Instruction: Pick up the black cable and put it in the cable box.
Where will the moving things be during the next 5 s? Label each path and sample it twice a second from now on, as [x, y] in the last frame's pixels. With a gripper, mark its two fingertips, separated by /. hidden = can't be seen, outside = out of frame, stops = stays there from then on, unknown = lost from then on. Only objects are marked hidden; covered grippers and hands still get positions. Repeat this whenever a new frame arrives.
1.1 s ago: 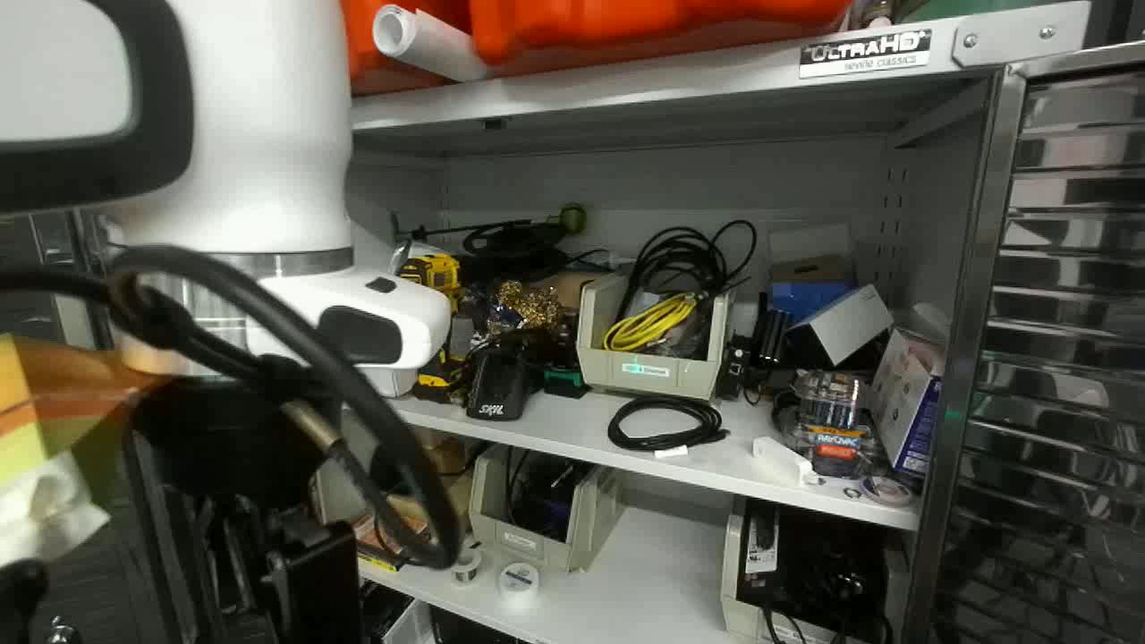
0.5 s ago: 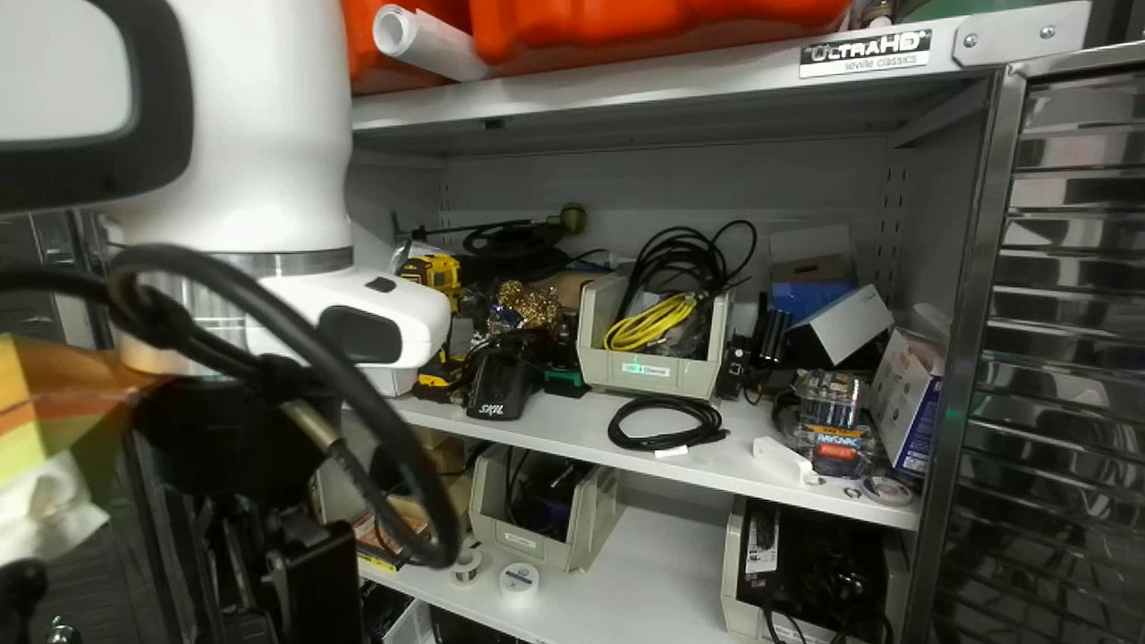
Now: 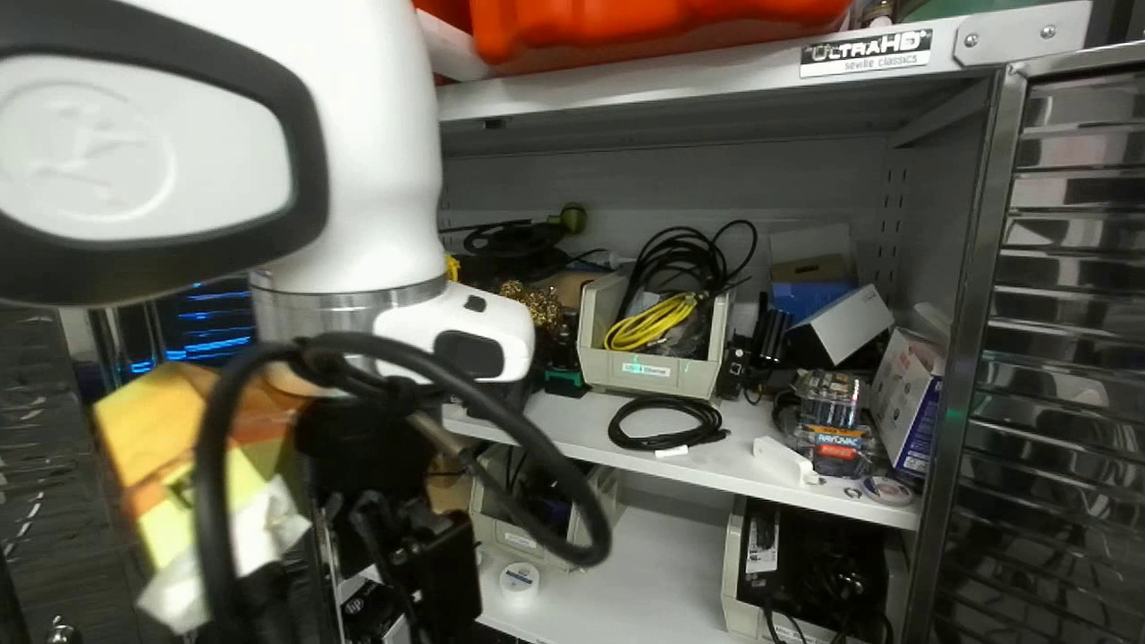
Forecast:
coiled black cable: [666, 426] [666, 426] [666, 426] [666, 426] [666, 426] [665, 427] [656, 432] [629, 439] [610, 423] [623, 375] [633, 349]
gripper: outside/[362, 576] [617, 563]/[540, 509] [704, 487]/[635, 452] [726, 434]/[665, 409] [717, 451]/[657, 426] [701, 468]/[656, 448] [681, 462]/[666, 455] [666, 479]/[650, 472] [660, 447]/[641, 442] [677, 386]/[658, 383] [668, 326]/[652, 321]

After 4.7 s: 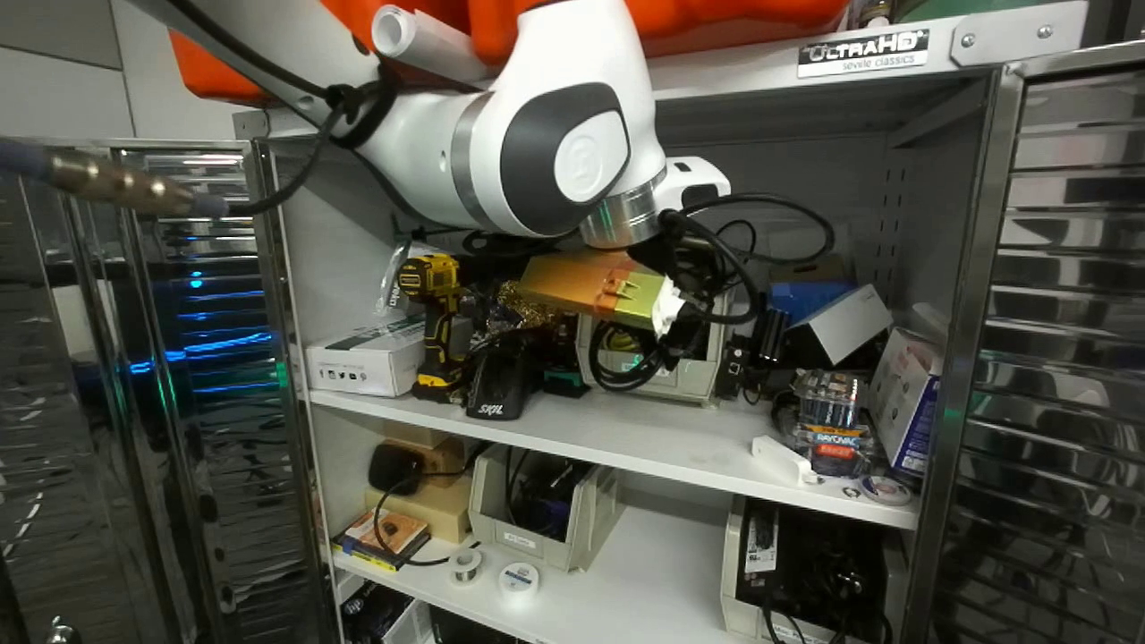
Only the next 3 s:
coiled black cable: [630, 354] [636, 344] [643, 334] [648, 325] stops
gripper: [674, 367]/[656, 362] [674, 314]/[659, 309] [673, 326]/[659, 320] [674, 331]/[647, 320] [671, 326]/[617, 305] [594, 424]/[533, 390] [425, 527]/[351, 461]

